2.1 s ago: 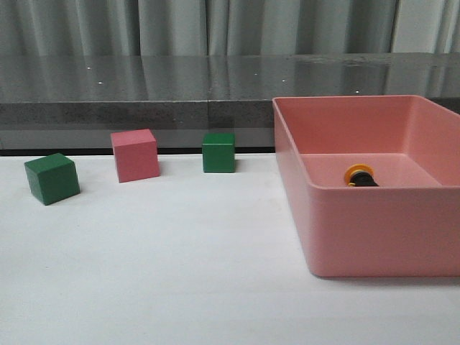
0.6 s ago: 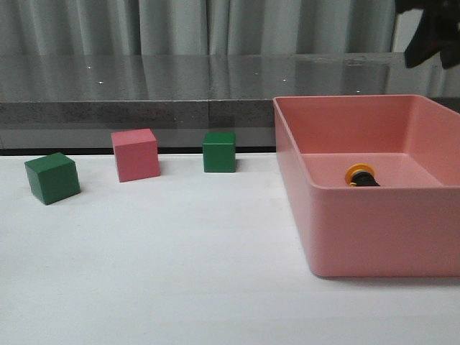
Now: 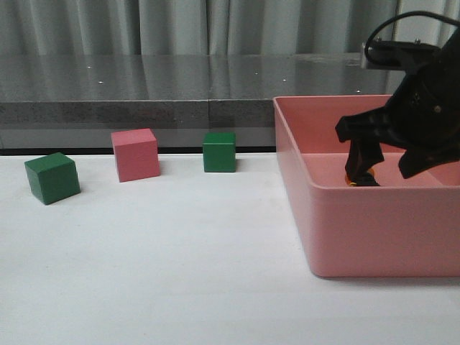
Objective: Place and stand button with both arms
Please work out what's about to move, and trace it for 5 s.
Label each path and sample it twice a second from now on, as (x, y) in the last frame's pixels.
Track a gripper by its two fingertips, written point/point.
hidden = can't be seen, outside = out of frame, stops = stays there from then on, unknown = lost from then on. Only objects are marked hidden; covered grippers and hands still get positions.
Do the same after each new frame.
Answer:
yellow-capped push button: (364, 183) (298, 146) (232, 110) (167, 74) (140, 203) (137, 229) stops
robot's left gripper: outside outside outside outside outside outside outside outside outside outside (24, 75)/(31, 96)
robot's right gripper: (356, 174)/(399, 174) (364, 191)/(391, 191) (329, 68)/(355, 67) (167, 76)/(184, 69) (144, 232)/(153, 213) (126, 205)/(141, 180) outside outside outside stops

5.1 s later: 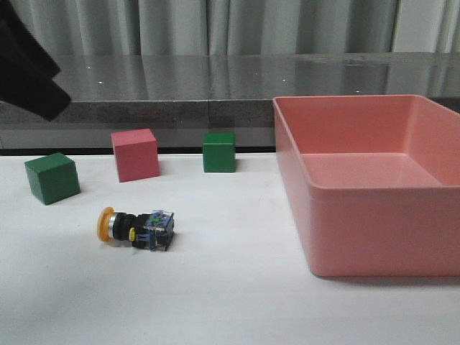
yellow-capped push button: (137, 229) (137, 229) (137, 229) (127, 227) (90, 155) (102, 168) (107, 191) (109, 199) (115, 202) (122, 205) (123, 206)
robot's left gripper: (50, 85)/(53, 109) (128, 155)/(126, 180) (137, 220)/(131, 249) (136, 235)/(132, 252) (83, 152)/(71, 167) (97, 154)/(76, 169) (110, 193)/(89, 207) (107, 190)/(86, 204) (111, 193)/(89, 208) (125, 189)/(86, 215) (124, 161)/(82, 190)

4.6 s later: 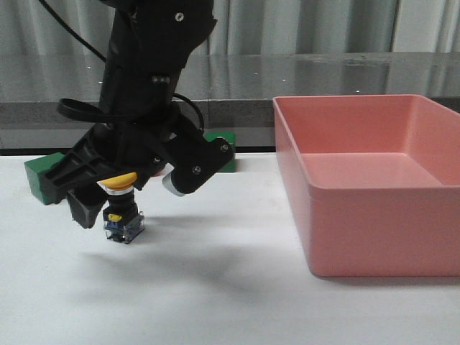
robot's left gripper: (127, 188)/(85, 216) (113, 145)/(73, 175) (18, 51)/(16, 53) outside outside stops

